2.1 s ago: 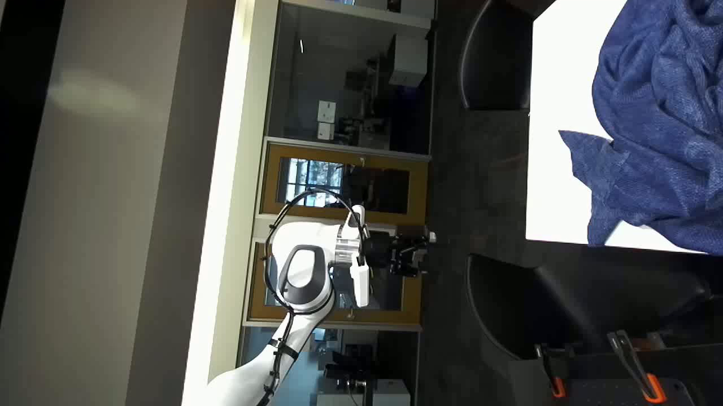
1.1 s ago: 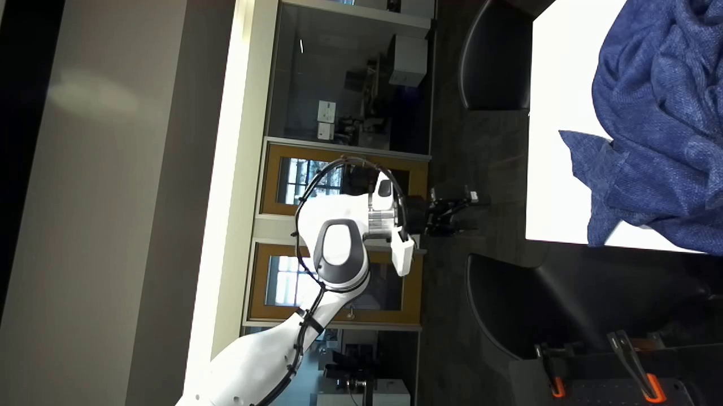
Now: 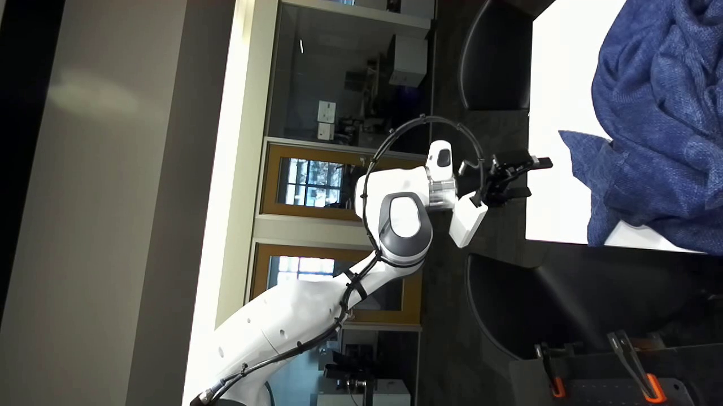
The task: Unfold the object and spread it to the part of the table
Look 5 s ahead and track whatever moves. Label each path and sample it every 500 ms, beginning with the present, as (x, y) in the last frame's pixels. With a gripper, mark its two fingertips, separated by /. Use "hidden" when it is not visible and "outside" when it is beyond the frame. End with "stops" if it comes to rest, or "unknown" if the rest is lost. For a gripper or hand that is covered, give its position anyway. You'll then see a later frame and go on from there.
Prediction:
blue cloth: (660, 130) (660, 130) (660, 130) (660, 130) (660, 130) (659, 129) (654, 127) (647, 124) stops
gripper: (549, 162)/(529, 189) (576, 163)/(553, 190) (610, 144)/(582, 172) (636, 136)/(604, 163) (636, 140)/(622, 151) (624, 140)/(623, 141) (550, 113)/(549, 113) (494, 105)/(494, 106) (482, 107)/(482, 108) (491, 101)/(483, 110) (507, 94)/(489, 116)

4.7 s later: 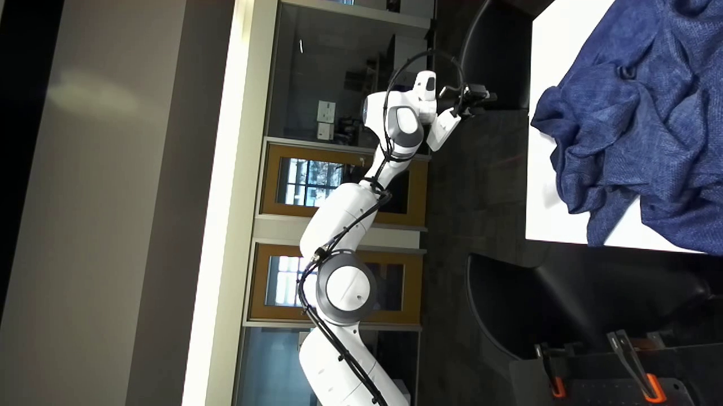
blue cloth: (646, 123) (646, 123) (646, 123) (646, 123) (646, 123) (647, 123) (652, 126) (659, 131) (664, 135) stops
gripper: (494, 96)/(483, 109) (516, 100)/(496, 123) (570, 134)/(540, 156) (648, 168)/(605, 187) (653, 167)/(610, 187) (681, 158)/(643, 176) (722, 162)/(709, 167) outside outside outside outside

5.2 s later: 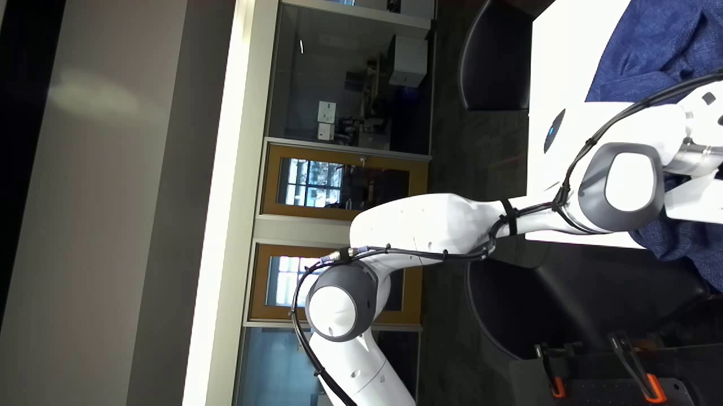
blue cloth: (664, 135) (664, 135) (664, 135) (664, 135) (664, 135) (664, 135) (662, 135) (655, 135) (649, 136) (643, 139) (639, 143)
gripper: outside outside outside (713, 95)/(661, 135) (646, 133)/(614, 169) (654, 154)/(632, 182) (611, 158)/(609, 163) (558, 164)/(558, 165) (527, 182)/(527, 182) (508, 197)/(508, 197) (490, 211)/(491, 212)

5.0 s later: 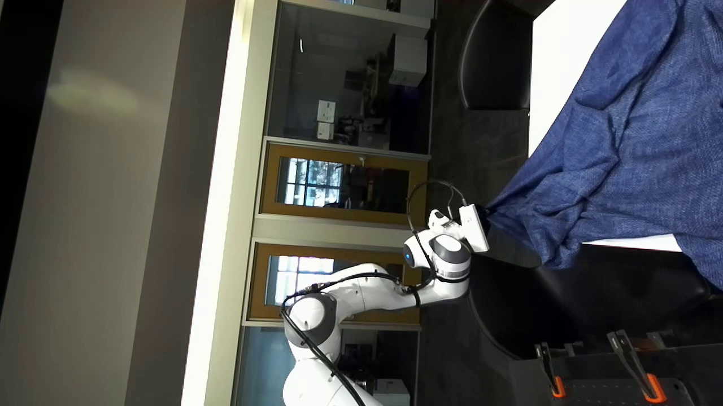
gripper: (490, 211)/(491, 212) (490, 202)/(493, 209) (522, 169)/(530, 191) (570, 152)/(569, 177) (584, 133)/(575, 156) (579, 130)/(565, 148) (594, 100)/(567, 112) (580, 82)/(546, 89) (572, 81)/(538, 87) (567, 93)/(533, 98) (583, 101)/(548, 107)

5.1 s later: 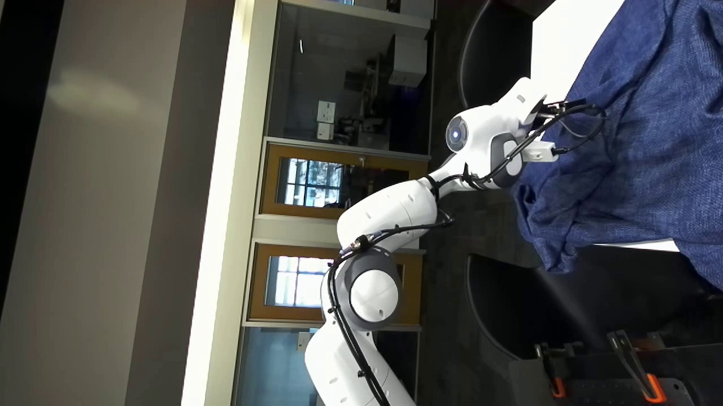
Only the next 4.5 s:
gripper: (583, 101)/(547, 108) (577, 122)/(545, 129) (593, 125)/(566, 134) (589, 124)/(580, 128) (561, 102)/(559, 103) (532, 79)/(531, 80) (516, 86)/(512, 87) (522, 83)/(504, 88) (534, 87)/(508, 94) (535, 96)/(508, 105)

